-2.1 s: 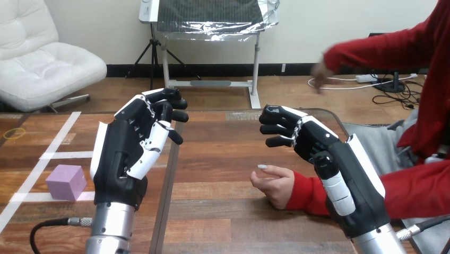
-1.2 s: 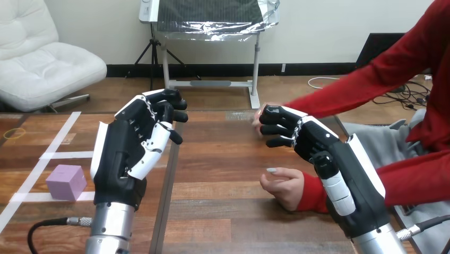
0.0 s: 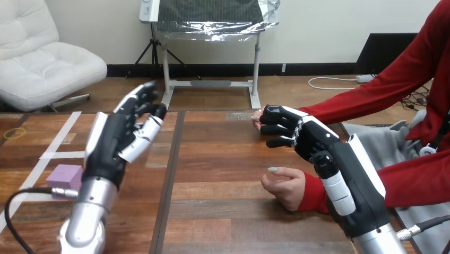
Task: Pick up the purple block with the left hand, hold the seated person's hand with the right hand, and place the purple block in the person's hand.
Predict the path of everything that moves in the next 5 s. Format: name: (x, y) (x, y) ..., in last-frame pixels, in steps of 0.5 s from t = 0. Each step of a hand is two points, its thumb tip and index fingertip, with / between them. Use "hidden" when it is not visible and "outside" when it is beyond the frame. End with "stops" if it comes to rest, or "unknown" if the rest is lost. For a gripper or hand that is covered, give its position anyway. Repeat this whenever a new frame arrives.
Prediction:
left robot hand: (163, 106)/(154, 83) (154, 106)/(141, 86) (149, 108)/(131, 88) (143, 110)/(121, 91) (135, 115)/(110, 95) (124, 120)/(99, 99) (116, 126)/(91, 103) (111, 130)/(84, 107) (104, 134)/(75, 113) (99, 139)/(70, 119) (96, 145)/(68, 126)

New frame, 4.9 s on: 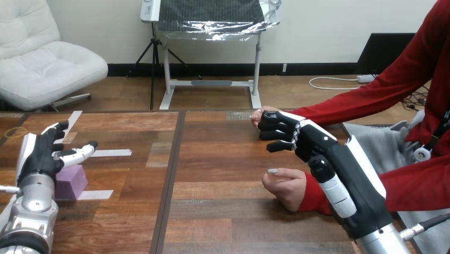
purple block: (67, 182) (67, 182) (67, 182) (67, 182) (67, 182) (67, 182) (67, 183) (67, 183) (67, 184) (67, 185) (63, 193)
left robot hand: (96, 144)/(67, 124) (95, 151)/(68, 131) (95, 157)/(68, 137) (95, 162)/(69, 141) (96, 165)/(71, 145) (98, 168)/(73, 148) (101, 176)/(77, 153) (104, 185)/(80, 156) (104, 187)/(82, 159) (101, 185)/(79, 161) (98, 184)/(78, 164)

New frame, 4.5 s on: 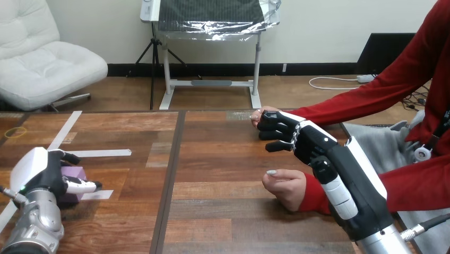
purple block: (67, 185) (63, 193) (60, 200) stops
left robot hand: (101, 185)/(79, 161) (98, 184)/(78, 164) (95, 182)/(76, 167) (94, 178)/(76, 165) (96, 175)/(77, 161) (98, 169)/(79, 154) (103, 171)/(81, 149) (101, 187)/(77, 153) (103, 190)/(79, 154) (103, 188)/(77, 151) (98, 180)/(73, 143)

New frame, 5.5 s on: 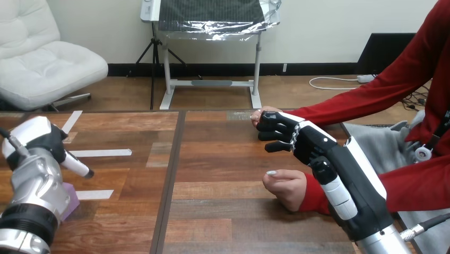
left robot hand: (93, 175)/(67, 137) (92, 170)/(67, 131) (94, 168)/(70, 129) (94, 174)/(70, 137) (96, 177)/(74, 141) (100, 178)/(77, 141) (95, 182)/(71, 143) (85, 185)/(59, 144) (76, 187)/(49, 140) (75, 194)/(49, 148) (77, 202)/(48, 157)

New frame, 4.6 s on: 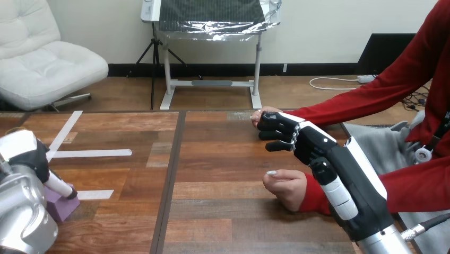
purple block: (59, 201) (59, 201) (59, 201) (59, 201) (59, 201) (59, 201) (58, 201) (56, 199) (53, 192) (54, 190) (57, 190)
left robot hand: (75, 196)/(49, 150) (78, 203)/(48, 159) (80, 210)/(48, 168) (83, 208)/(50, 166) (85, 208)/(54, 169) (84, 210)/(55, 173) (81, 209)/(53, 175) (79, 207)/(50, 175) (81, 197)/(48, 168) (83, 195)/(49, 167) (85, 195)/(51, 163)

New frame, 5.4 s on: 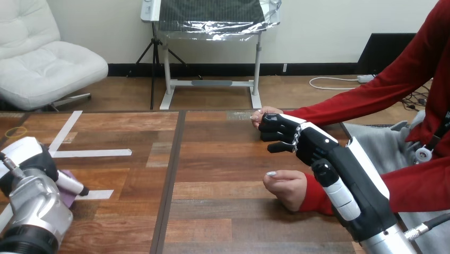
purple block: (61, 187) (73, 178) (96, 180) (110, 182) stops
left robot hand: (88, 192)/(54, 157) (97, 182)/(70, 149) (109, 178)/(88, 154) (124, 173)/(106, 154) (143, 162)/(126, 142) (162, 146)/(145, 124) (164, 141)/(148, 119) (163, 142)/(146, 114) (156, 148)/(140, 113) (149, 156)/(133, 117) (141, 166)/(126, 124)
right robot hand: (318, 163)/(264, 119) (316, 164)/(263, 119) (305, 172)/(258, 127) (295, 179)/(255, 134) (293, 174)/(261, 131) (303, 156)/(276, 113) (307, 144)/(280, 99) stops

